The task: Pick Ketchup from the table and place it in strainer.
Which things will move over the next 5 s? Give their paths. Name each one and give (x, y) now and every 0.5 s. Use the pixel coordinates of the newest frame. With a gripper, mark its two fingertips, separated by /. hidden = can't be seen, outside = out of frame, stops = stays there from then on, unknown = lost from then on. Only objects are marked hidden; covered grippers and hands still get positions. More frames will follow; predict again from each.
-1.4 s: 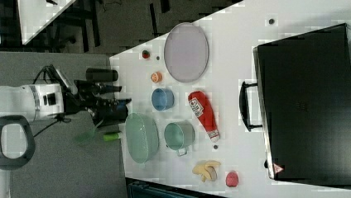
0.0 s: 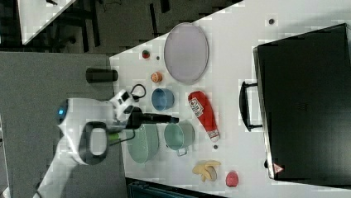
red ketchup bottle: (203, 114) (203, 114) (203, 114) (203, 115) (190, 115) (168, 116) (149, 120) (134, 128) (119, 136) (128, 136) (138, 137)
black robot gripper: (171, 119)/(179, 120) (182, 109)/(190, 110) (193, 107)/(200, 107) (204, 112)/(211, 112) (194, 115)/(201, 115) (173, 115)/(180, 115) (154, 119)/(161, 119) (139, 128)/(146, 128) (124, 137)/(130, 138) (130, 138)/(135, 138) (135, 138)/(140, 138)

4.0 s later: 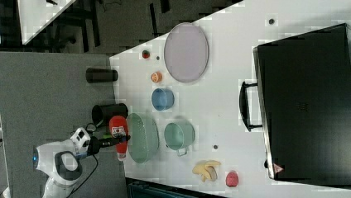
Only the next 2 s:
red ketchup bottle: (119, 136) (128, 136) (138, 137) (141, 137) (141, 137)
black robot gripper: (124, 137)/(130, 138) (130, 138)/(135, 138) (135, 138)/(140, 138) (123, 130)/(130, 134) (103, 119)/(112, 129)

